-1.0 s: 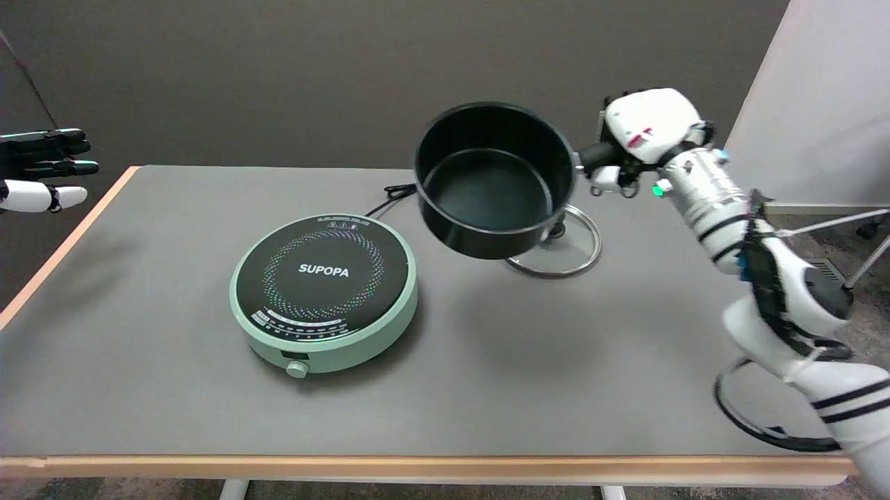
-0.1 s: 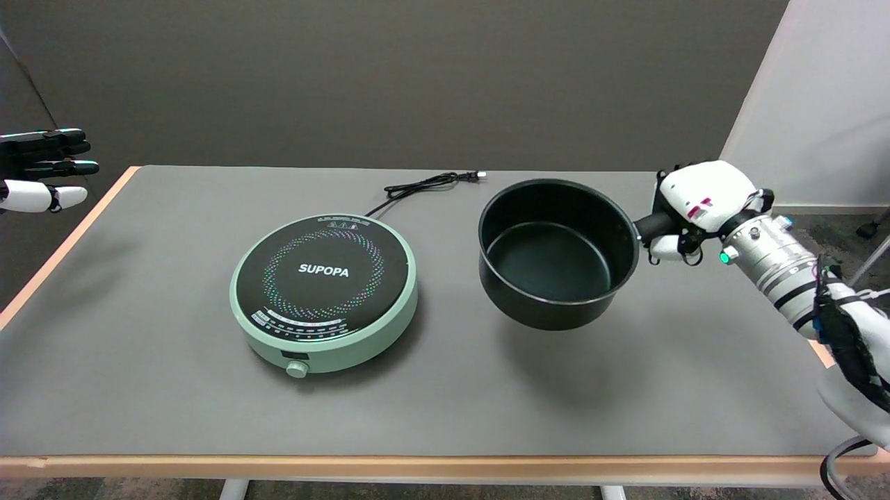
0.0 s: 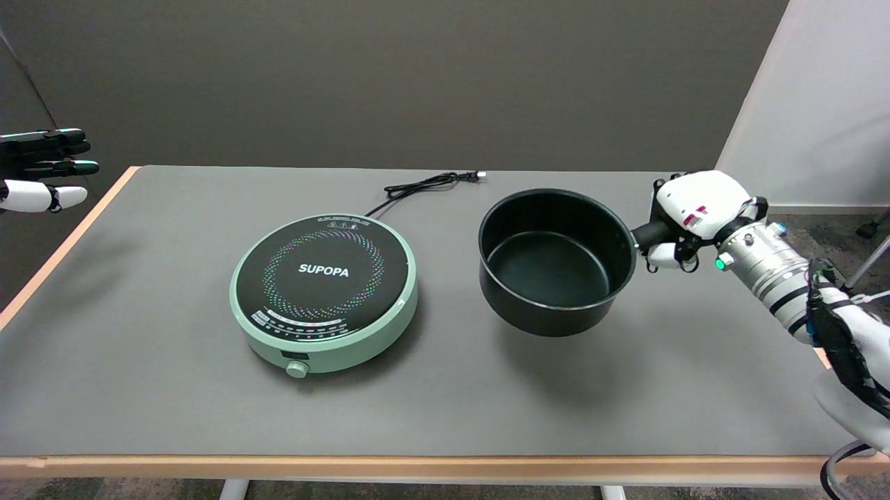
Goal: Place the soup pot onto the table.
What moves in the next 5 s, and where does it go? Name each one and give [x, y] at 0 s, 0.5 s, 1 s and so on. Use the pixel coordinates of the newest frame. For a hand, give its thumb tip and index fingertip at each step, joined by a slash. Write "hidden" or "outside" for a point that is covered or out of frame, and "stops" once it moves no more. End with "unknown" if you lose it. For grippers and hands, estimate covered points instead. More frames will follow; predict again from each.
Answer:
black soup pot with long handle: [565, 261] [565, 280] [568, 299] [571, 311] [570, 315] stops
right robot hand: [651, 256]/[659, 237] [649, 277]/[657, 260] [651, 297]/[660, 280] [653, 310]/[662, 292] [651, 315]/[659, 297] [648, 313]/[657, 292] [650, 328]/[653, 282] [654, 321]/[654, 254] [660, 254]/[670, 181] [666, 187]/[685, 108] [677, 130]/[691, 65]

